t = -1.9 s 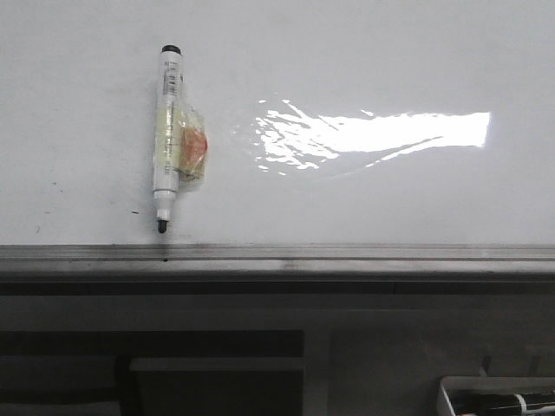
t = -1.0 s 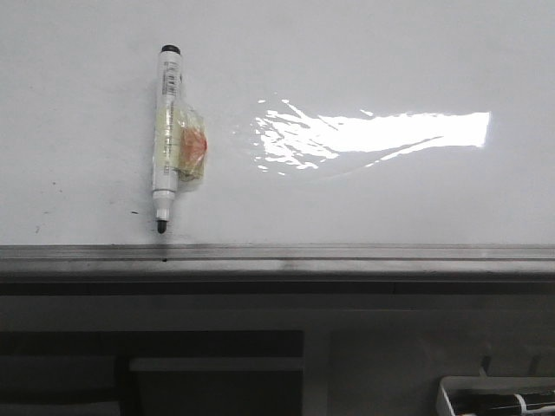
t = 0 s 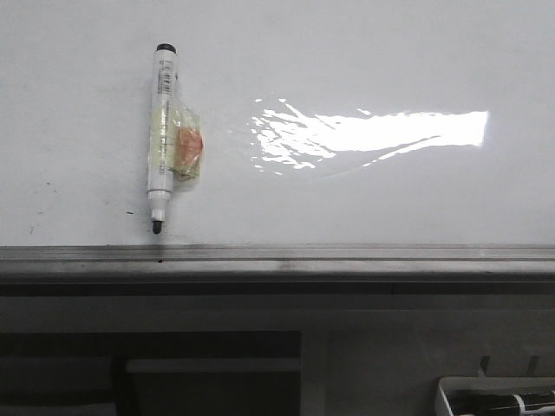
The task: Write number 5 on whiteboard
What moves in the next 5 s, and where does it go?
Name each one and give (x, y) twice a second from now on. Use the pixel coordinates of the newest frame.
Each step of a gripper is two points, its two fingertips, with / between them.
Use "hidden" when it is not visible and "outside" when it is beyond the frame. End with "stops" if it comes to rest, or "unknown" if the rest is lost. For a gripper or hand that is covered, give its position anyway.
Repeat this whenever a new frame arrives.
white marker with taped red magnet: (168, 140) (168, 140) (168, 140) (168, 140) (251, 179) (239, 181) (228, 182) (233, 163) (275, 96) (316, 29) (320, 18)
left gripper: outside outside (127, 132)/(68, 156) (184, 191)/(143, 198) (212, 264)/(208, 227) (202, 268)/(200, 223) (192, 272)/(192, 218) (178, 288)/(180, 232) outside outside outside
right gripper: outside outside outside outside outside outside (196, 159)/(227, 153) (219, 151)/(246, 146) outside outside outside

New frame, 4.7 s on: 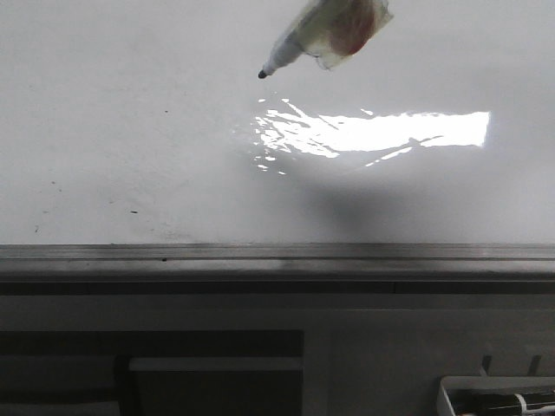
white marker with taped red magnet: (333, 2) (311, 29) (290, 57) (300, 64) (333, 58) (322, 42) (312, 25) (303, 24) (300, 33) (295, 34) (310, 26)
right gripper: outside outside (276, 52)/(297, 48) (297, 49)/(317, 45) (332, 43)/(351, 40) (322, 27)/(341, 25) (311, 11)/(331, 9) (302, 8)/(321, 6) (298, 15)/(318, 12) (293, 16)/(313, 13) (308, 11)/(328, 9)

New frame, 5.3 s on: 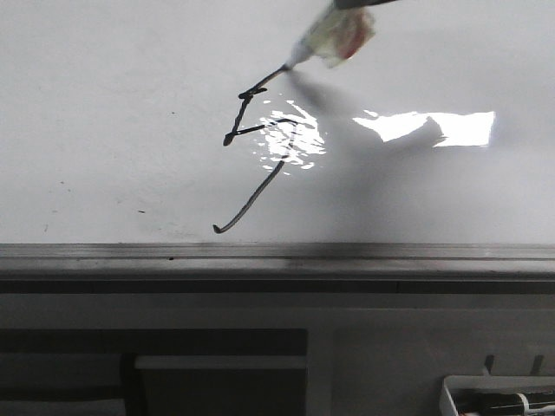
white marker with taped red magnet: (340, 12) (388, 0) (246, 10) (140, 5) (174, 72) (158, 100) (157, 127) (150, 132) (134, 103) (118, 74) (119, 76)
left gripper: outside outside outside outside (54, 92)/(67, 25) (149, 212)/(134, 113) (156, 222)/(142, 135) (157, 210)/(141, 142) (148, 165)/(125, 124) (140, 119)/(109, 106) (145, 108)/(108, 112)
right gripper: (337, 2)/(356, 0) outside outside outside (172, 45)/(208, 44) (153, 74)/(189, 70) (153, 103)/(189, 98) (153, 121)/(189, 114) outside outside outside

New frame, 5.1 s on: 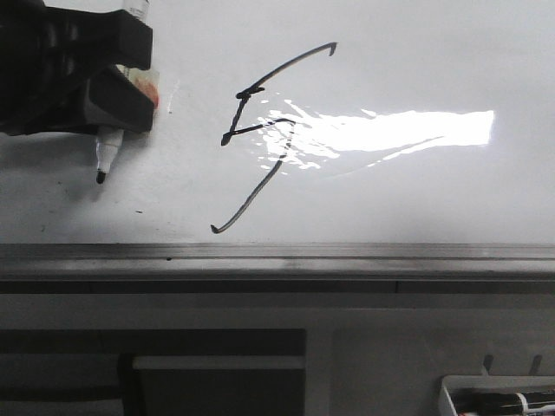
white marker with taped red magnet: (124, 85) (134, 98) (132, 120) stops
left gripper: (151, 117)/(113, 120) (163, 117)/(117, 121) (187, 97)/(108, 114) outside outside outside outside outside outside outside outside

